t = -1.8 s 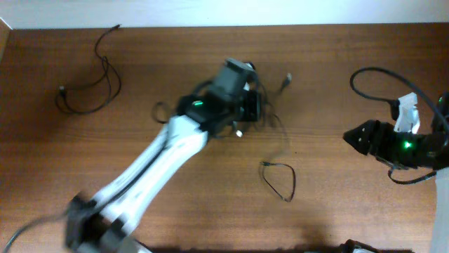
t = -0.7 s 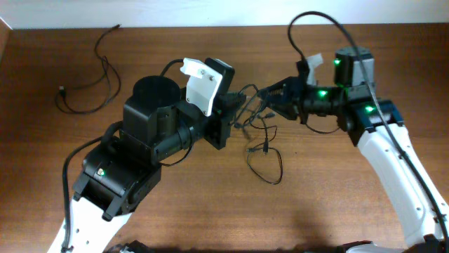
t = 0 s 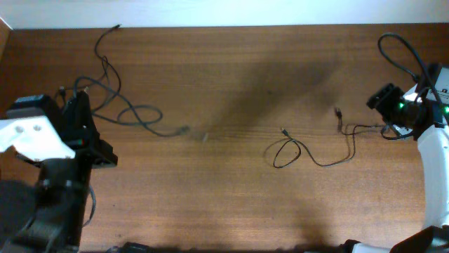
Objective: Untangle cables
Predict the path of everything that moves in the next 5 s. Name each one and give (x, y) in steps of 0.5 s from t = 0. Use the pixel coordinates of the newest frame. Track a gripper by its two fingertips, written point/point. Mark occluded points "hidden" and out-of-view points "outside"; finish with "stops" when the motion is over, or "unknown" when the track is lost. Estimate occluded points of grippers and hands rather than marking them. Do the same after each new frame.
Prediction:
thick black cable: (123, 112) (79, 107) (60, 135) (43, 160) (39, 167) stops
thin black cable: (326, 143) (330, 142) (330, 142) (330, 142) (330, 143) (330, 144) (329, 144) (328, 144) (328, 144) (306, 150) (237, 148)
robot's left gripper: (87, 93)/(87, 93) (22, 71)/(22, 71) (5, 135)/(5, 135) (49, 186)/(53, 152) (78, 115)/(113, 93) (146, 152)/(180, 158) (142, 156)/(177, 161) (135, 190)/(178, 209) stops
robot's right gripper: (370, 98)/(390, 118) (367, 97)/(393, 122) (367, 98)/(393, 122) (367, 98)/(392, 122) (367, 98)/(392, 122) (352, 124)/(378, 149) (352, 137)/(384, 158) (359, 138)/(386, 166) (344, 131)/(371, 142) (331, 143)/(331, 143) (246, 132)/(247, 132)

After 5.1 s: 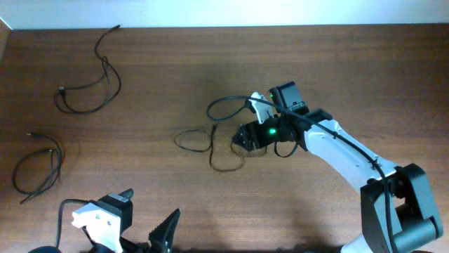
thin black cable: (222, 148) (222, 147) (222, 147) (222, 147) (221, 147) (219, 148) (216, 149) (109, 123) (102, 150) (107, 149) (112, 148)
robot's left gripper: (135, 190)/(178, 210) (131, 181)/(176, 202) (142, 143)/(177, 137) (220, 155)/(251, 143) (204, 158)/(235, 154) (204, 149)/(235, 147) (209, 148)/(219, 148) (104, 110)/(104, 110) (83, 147)/(110, 123) (84, 152)/(101, 137) (82, 158)/(99, 145)
robot's right gripper: (234, 139)/(249, 132) (334, 122)/(379, 117) (325, 120)/(366, 118) (353, 135)/(403, 133) (353, 139)/(403, 137) (353, 147)/(403, 145) (356, 145)/(407, 145) (354, 144)/(404, 143) (350, 140)/(399, 139) (349, 146)/(398, 145) (349, 146)/(398, 145)

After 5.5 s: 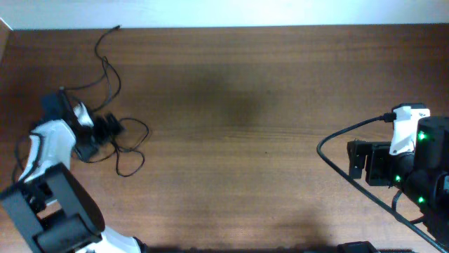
robot's left gripper: (106, 152)/(127, 134) (89, 158)/(136, 152) (114, 220)/(166, 240) (119, 163)/(164, 174) (122, 153)/(160, 154) (117, 154)/(156, 154) stops
robot's right gripper: (349, 146)/(397, 145) (349, 146)/(397, 145) (349, 146)/(397, 145) (349, 146)/(397, 145) (349, 146)/(397, 145) (349, 146)/(397, 145) (354, 116)/(402, 118) (359, 143)/(402, 149) (341, 149)/(379, 155) (333, 150)/(370, 153) (332, 152)/(372, 151)

